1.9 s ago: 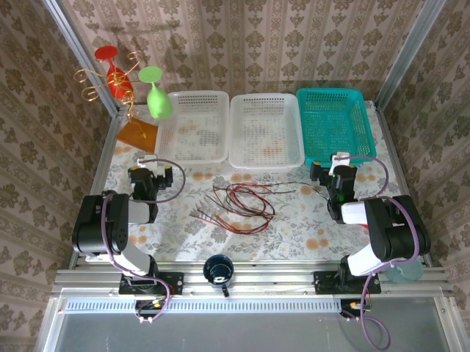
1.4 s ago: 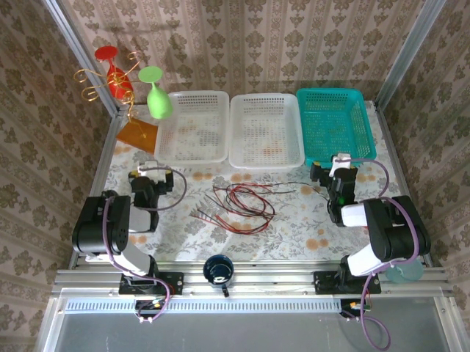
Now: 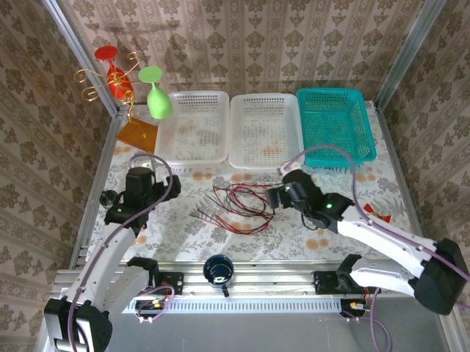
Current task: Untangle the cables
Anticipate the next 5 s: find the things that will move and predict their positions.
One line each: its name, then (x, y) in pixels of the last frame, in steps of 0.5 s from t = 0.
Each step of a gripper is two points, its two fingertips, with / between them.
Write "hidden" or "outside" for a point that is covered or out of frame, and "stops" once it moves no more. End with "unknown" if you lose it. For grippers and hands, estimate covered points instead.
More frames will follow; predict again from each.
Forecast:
red cable: (241, 210) (241, 210) (241, 210) (241, 210) (241, 203) (240, 184) (241, 165) (248, 148) (253, 139) (253, 141) (254, 144)
black cable: (242, 210) (242, 210) (242, 210) (242, 210) (242, 207) (240, 200) (241, 190) (247, 180) (253, 173) (255, 171) (255, 170)
robot's left gripper: (146, 186)/(173, 180) (159, 202)/(182, 192) (160, 213)/(178, 199) (158, 214)/(175, 199) (155, 206)/(172, 191) (159, 179)/(178, 169) (184, 166)/(201, 161) (197, 152)/(216, 149) (222, 131)/(233, 125) (244, 136)/(252, 129) (245, 123)/(250, 115)
robot's right gripper: (271, 190)/(296, 181) (223, 223)/(231, 209) (202, 226)/(206, 214) (205, 221)/(206, 218) (207, 208)/(207, 208) (219, 164)/(219, 163) (240, 127)/(241, 126) (255, 84)/(255, 84) (253, 81)/(253, 80) (249, 84)/(249, 83) (256, 94)/(256, 93)

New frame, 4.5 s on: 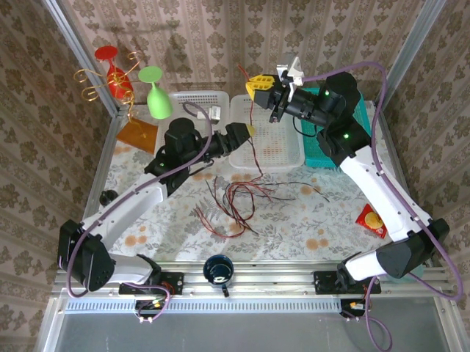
red cable: (253, 141) (253, 144) (259, 141) (258, 141) (256, 139) (258, 139) (264, 132) (288, 121) (355, 125) (351, 109) (344, 75)
black cable: (256, 171) (255, 169) (258, 171) (257, 169) (258, 170) (256, 167) (232, 146) (186, 140) (139, 145) (139, 149) (149, 155)
robot's left gripper: (244, 138)/(253, 130) (245, 124)/(250, 116) (243, 127)/(247, 119) (238, 130)/(243, 119) (238, 140)/(242, 125) (257, 140)/(257, 135) (226, 121)/(226, 121) (160, 128)/(161, 128) (116, 141)/(117, 141) (138, 140)/(139, 140) (149, 146)/(150, 146)
robot's right gripper: (249, 83)/(249, 83) (255, 94)/(255, 93) (261, 90)/(261, 90) (256, 93)/(256, 92) (255, 91)/(255, 90) (254, 92)/(255, 91) (304, 86)/(305, 86) (354, 86)/(355, 87) (397, 97)/(398, 98) (394, 65)/(395, 66) outside

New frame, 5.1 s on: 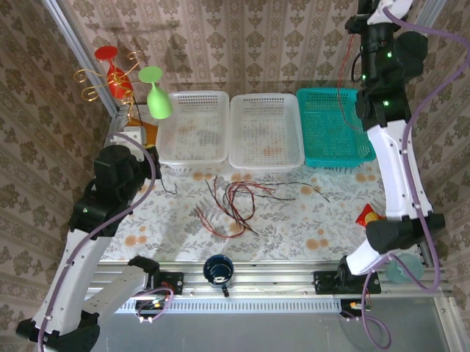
red cable: (344, 70) (328, 104) (326, 120) (327, 132) (328, 141) (328, 139) stops
black cable: (150, 155) (152, 158) (157, 158) (163, 158) (171, 153) (188, 134) (207, 116) (233, 99) (257, 86) (262, 133) (267, 143)
robot's left gripper: (151, 147)/(152, 147) (153, 149)/(153, 149) (165, 153)/(166, 153) (172, 154)/(173, 154) (168, 150)/(168, 150) (177, 130)/(177, 130) (214, 89)/(215, 89) (246, 37)/(247, 37) (261, 71)/(261, 71) (261, 129)/(262, 129) (258, 126)/(274, 123)
robot's right gripper: outside (360, 19)/(361, 19) (336, 105)/(337, 105) (329, 133)/(331, 133) (326, 125)/(346, 132) (329, 103)/(349, 116) (321, 125)/(337, 143) (326, 140)/(342, 155) (329, 139)/(346, 155) (330, 143)/(348, 158) (330, 144)/(348, 159)

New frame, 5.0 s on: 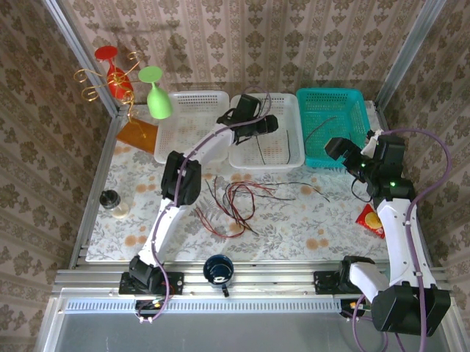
robot's left gripper: (259, 128)/(274, 124) (256, 117)/(272, 115) (251, 126)/(265, 127) (246, 126)/(255, 128) (251, 125)/(254, 125) (252, 126)/(252, 126) (255, 131)/(256, 131) (247, 125)/(258, 128) (245, 124)/(259, 128) (246, 127)/(254, 129) (249, 128)/(253, 128)

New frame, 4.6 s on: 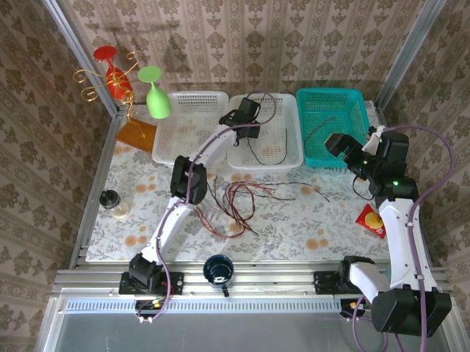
robot's left gripper: (246, 127)/(254, 129) (251, 128)/(252, 128) (253, 129)/(253, 129) (256, 135)/(257, 135) (251, 133)/(261, 137) (243, 116)/(256, 120) (220, 158)/(233, 163) (221, 168)/(234, 173) stops
robot's right gripper: (329, 140)/(347, 155) (330, 140)/(347, 155) (331, 140)/(349, 154) (331, 140)/(349, 154) (331, 141)/(349, 156) (323, 170)/(341, 184) (323, 195)/(339, 211) (331, 189)/(340, 204) (327, 189)/(332, 203) (327, 190)/(332, 206) (327, 194)/(331, 207)

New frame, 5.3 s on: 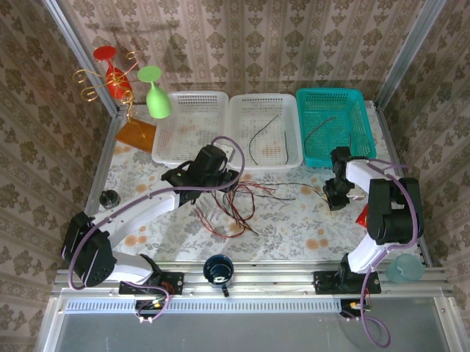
twisted black and white cables: (278, 189) (278, 189) (278, 188) (278, 188) (278, 188) (280, 187) (283, 185) (286, 183) (290, 172) (292, 156) (298, 134)
robot's left gripper: (222, 171)/(235, 176) (219, 172)/(233, 177) (226, 176)/(239, 181) (229, 179)/(242, 184) (229, 179)/(242, 185) (228, 179)/(240, 185) (225, 179)/(239, 185) (227, 175)/(240, 181) (235, 164)/(248, 170) (235, 164)/(247, 170) (234, 155)/(246, 161)
robot's right gripper: (328, 199)/(331, 207) (331, 200)/(331, 201) (332, 196)/(333, 199) (319, 183)/(322, 195) (320, 186)/(321, 198) (321, 189)/(320, 195) (321, 190)/(321, 191) (335, 183)/(335, 183) (340, 151)/(340, 152) (332, 102)/(332, 102) (307, 101)/(307, 101)

